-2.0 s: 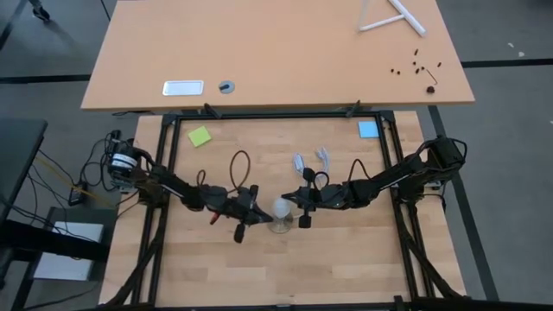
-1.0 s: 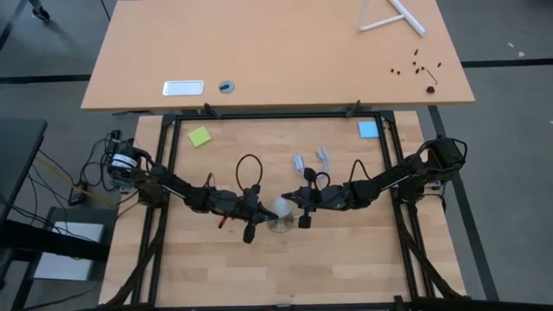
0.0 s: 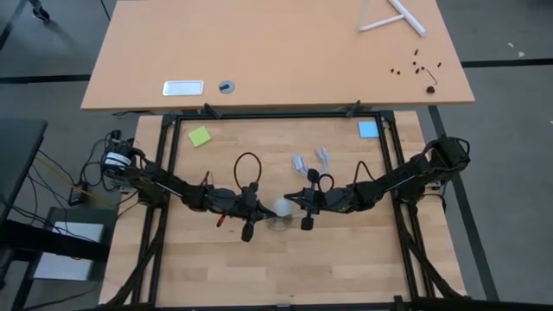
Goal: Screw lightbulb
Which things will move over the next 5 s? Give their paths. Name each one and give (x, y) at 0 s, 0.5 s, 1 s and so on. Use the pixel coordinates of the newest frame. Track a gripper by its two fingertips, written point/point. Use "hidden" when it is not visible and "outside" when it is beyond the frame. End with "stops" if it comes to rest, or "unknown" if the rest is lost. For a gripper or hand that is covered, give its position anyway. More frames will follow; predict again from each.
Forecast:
white light bulb: (282, 207) (300, 215) (319, 222) (328, 224) (329, 224) (331, 223) (331, 225) hidden hidden hidden hidden
robot's right gripper: (285, 196)/(285, 196) (284, 196)/(284, 196) (284, 195)/(284, 195) (284, 195)/(284, 195) (285, 196)/(285, 195) (285, 194)/(285, 192) (313, 206)/(315, 196) (322, 228)/(326, 212) (326, 229)/(329, 212) (327, 229)/(329, 215) (317, 229)/(318, 218)

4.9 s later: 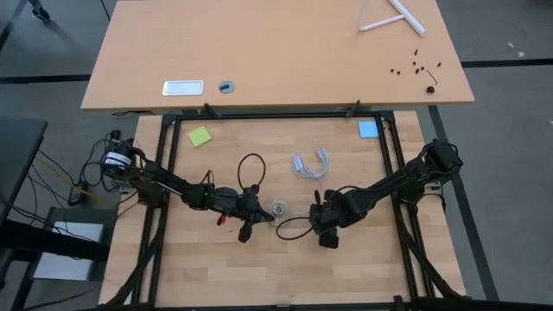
white light bulb: hidden hidden hidden hidden hidden hidden hidden hidden hidden (302, 221) (293, 204)
robot's left gripper: (274, 219)/(274, 220) (286, 219)/(284, 229) (291, 215)/(289, 229) (296, 221)/(294, 235) (297, 221)/(295, 235) (297, 221)/(295, 235) (299, 220)/(297, 233) (299, 221)/(297, 234) (298, 224)/(297, 230) (298, 220)/(297, 226) (289, 196)/(289, 202)
robot's right gripper: (321, 228)/(322, 217) (301, 230)/(301, 218) (297, 231)/(298, 219) (297, 234)/(296, 222) (296, 234)/(296, 222) (297, 234)/(296, 223) (297, 236)/(297, 225) (297, 236)/(297, 224) (298, 236)/(297, 225) (298, 231)/(298, 215) (308, 213)/(310, 193)

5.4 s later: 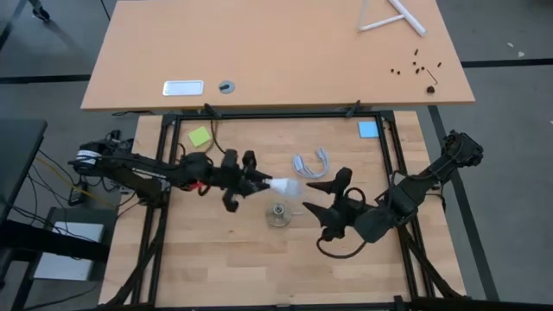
white light bulb: (283, 187) (277, 184) (277, 187) (276, 188) (276, 187) (277, 187) (280, 185) (282, 183) (289, 196) (297, 204) (303, 210)
metal lamp socket: (278, 214) (278, 214) (278, 214) (278, 214) (278, 214) (278, 214) (278, 214) (278, 214) (278, 214) (285, 216) (293, 219)
robot's left gripper: (272, 180)/(270, 185) (265, 178)/(262, 182) (265, 178)/(262, 182) (265, 179)/(262, 183) (264, 178)/(261, 183) (266, 174)/(261, 183) (269, 170)/(262, 185) (254, 158)/(250, 173) (257, 181)/(257, 195) (270, 198)/(270, 210) (290, 209)/(290, 221)
robot's right gripper: (303, 203)/(307, 184) (291, 201)/(298, 176) (282, 199)/(290, 174) (276, 200)/(281, 176) (275, 198)/(280, 176) (275, 196)/(281, 175) (277, 193)/(284, 173) (279, 194)/(285, 174) (291, 208)/(293, 189) (296, 210)/(299, 192) (307, 219)/(309, 201)

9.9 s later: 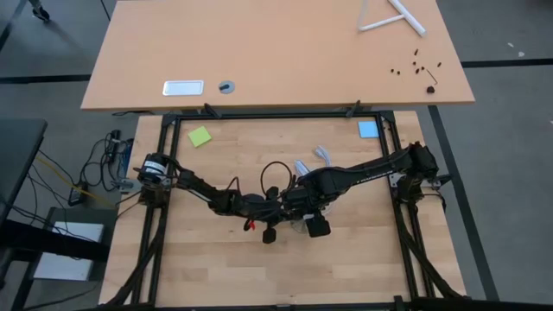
white light bulb: (304, 211) (302, 209) (298, 207) (296, 205) (295, 204) hidden hidden (303, 209) stops
robot's right gripper: (310, 222)/(306, 205) (306, 221)/(304, 204) (303, 220)/(306, 204) (302, 220)/(311, 205) (297, 218)/(304, 201) (301, 216)/(300, 194) (318, 217)/(307, 198) stops

